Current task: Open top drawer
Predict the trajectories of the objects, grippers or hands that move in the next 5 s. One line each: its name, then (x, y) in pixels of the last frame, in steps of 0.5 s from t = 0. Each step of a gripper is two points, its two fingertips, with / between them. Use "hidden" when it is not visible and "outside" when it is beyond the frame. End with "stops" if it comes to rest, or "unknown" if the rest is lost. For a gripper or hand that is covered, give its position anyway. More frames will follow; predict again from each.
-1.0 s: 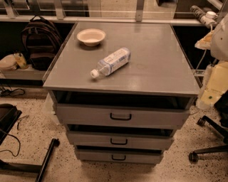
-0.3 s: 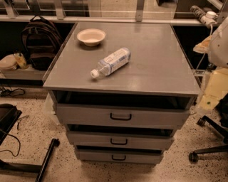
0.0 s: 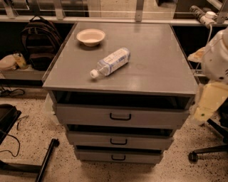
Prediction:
gripper with yellow fingers: (188, 58)/(195, 123) (183, 73)/(189, 137) (181, 85)/(184, 145) (178, 94)/(179, 149) (176, 98)/(175, 150) (174, 102)/(172, 153) (172, 105)/(171, 156) (165, 106)/(166, 156) (161, 106)/(162, 152) (159, 104)/(160, 150) (157, 103)/(158, 148)

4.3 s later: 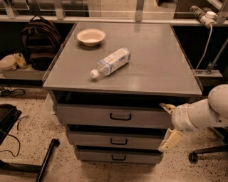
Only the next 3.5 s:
grey drawer with black handle: (121, 110) (121, 110) (121, 110) (121, 111) (121, 113) (121, 116) (121, 120) (120, 123)
gripper with yellow fingers: (159, 105)/(160, 150) (158, 104)/(159, 149) (157, 103)/(158, 147) (156, 104)/(158, 148) (155, 108)/(161, 154) (154, 113)/(167, 158) (152, 119)/(171, 163) (150, 124)/(172, 166)

